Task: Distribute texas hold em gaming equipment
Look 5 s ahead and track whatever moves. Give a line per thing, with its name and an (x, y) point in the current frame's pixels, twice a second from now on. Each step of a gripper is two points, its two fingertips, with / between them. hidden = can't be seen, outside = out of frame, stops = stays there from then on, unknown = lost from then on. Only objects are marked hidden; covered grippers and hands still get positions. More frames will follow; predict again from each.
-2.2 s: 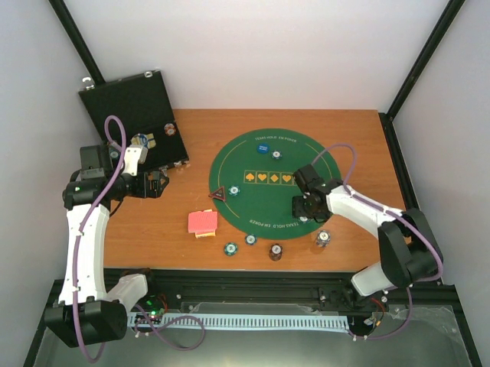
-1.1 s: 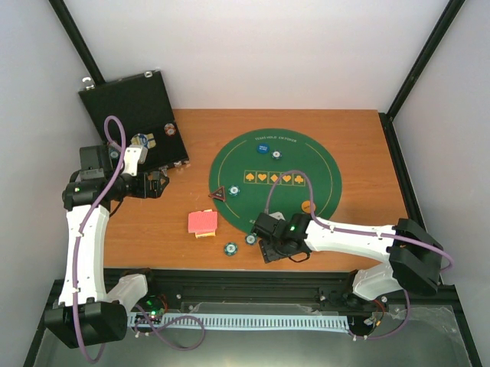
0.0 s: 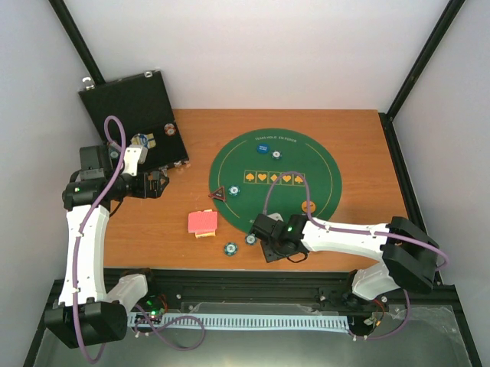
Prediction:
robot's right gripper: (268, 252)/(282, 248) (271, 252)/(282, 248) (266, 239)/(277, 236) (239, 210)/(249, 206) (231, 207)/(240, 204) (230, 208)/(240, 205) (228, 209)/(242, 203) (240, 207)/(256, 201) (271, 244)/(290, 238) (263, 248)/(282, 243) (265, 253)/(283, 247)

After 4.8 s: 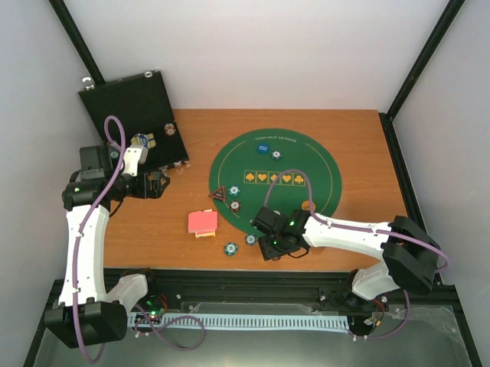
robot's right gripper: (264, 251)/(282, 246) (268, 254)/(284, 249) (268, 254)/(282, 249) (269, 253)/(281, 249) (271, 255)/(281, 251) (265, 245)/(276, 242) (263, 206)/(274, 204) (267, 160)/(277, 159) (260, 166)/(269, 166) (260, 167)/(269, 166) (256, 168)/(270, 167)

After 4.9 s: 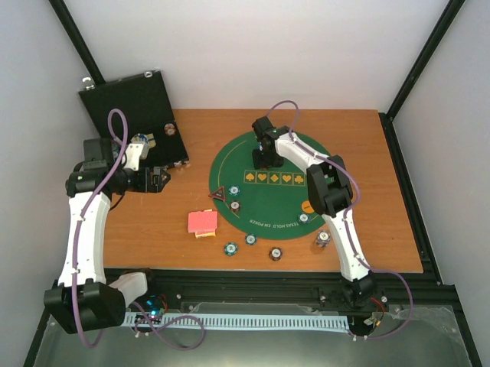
robot's right gripper: (256, 168)/(270, 167) (255, 171)/(270, 169) (247, 190)/(267, 185) (257, 241)/(279, 235) (265, 252)/(286, 248) (265, 255)/(281, 252) (269, 255)/(281, 253) (271, 255)/(281, 252) (268, 239)/(278, 237) (310, 203)/(321, 205) (318, 211)/(328, 213)

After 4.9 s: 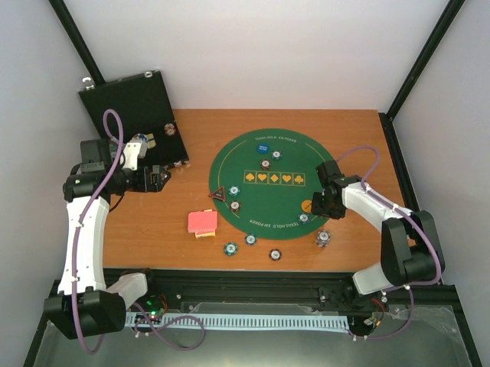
robot's right gripper: (317, 211)/(327, 213) (321, 212)/(331, 214) (319, 212)/(329, 215) (317, 212)/(331, 215) (309, 206)/(326, 209) (309, 226)/(332, 231) (312, 230)/(335, 236) (315, 234)/(332, 239) stops

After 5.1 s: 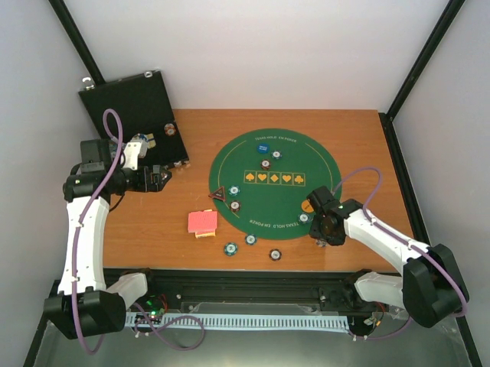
white and purple poker chip stack: (324, 236) hidden hidden hidden hidden (245, 197) stops
robot's right gripper: (318, 233)/(329, 237) (320, 229)/(331, 232) (292, 201)/(303, 203) (247, 189)/(257, 189) (241, 194)/(251, 194) (239, 197)/(249, 197) (239, 197)/(249, 197) (243, 197)/(260, 196) (282, 205)/(302, 208) (309, 217)/(330, 225) (314, 231)/(334, 239)

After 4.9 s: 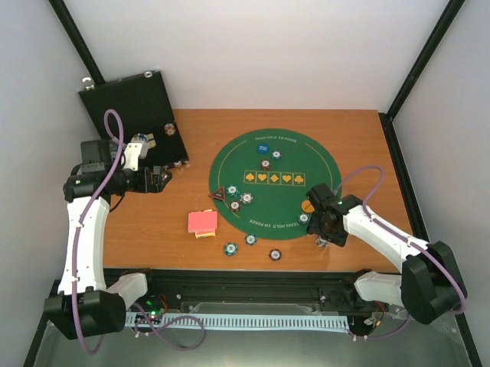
white and purple poker chip stack: (323, 239) (323, 239) (323, 239) hidden (313, 187) (302, 174) (288, 158) stops
robot's right gripper: (314, 230)/(335, 238) (313, 232)/(330, 239) (317, 234)/(327, 238) (315, 224)/(326, 228) (312, 194)/(322, 197) (296, 168)/(306, 171) (283, 158)/(292, 160) (284, 159)/(293, 161) (282, 158)/(296, 161) (291, 153)/(310, 158) (300, 195)/(321, 200)

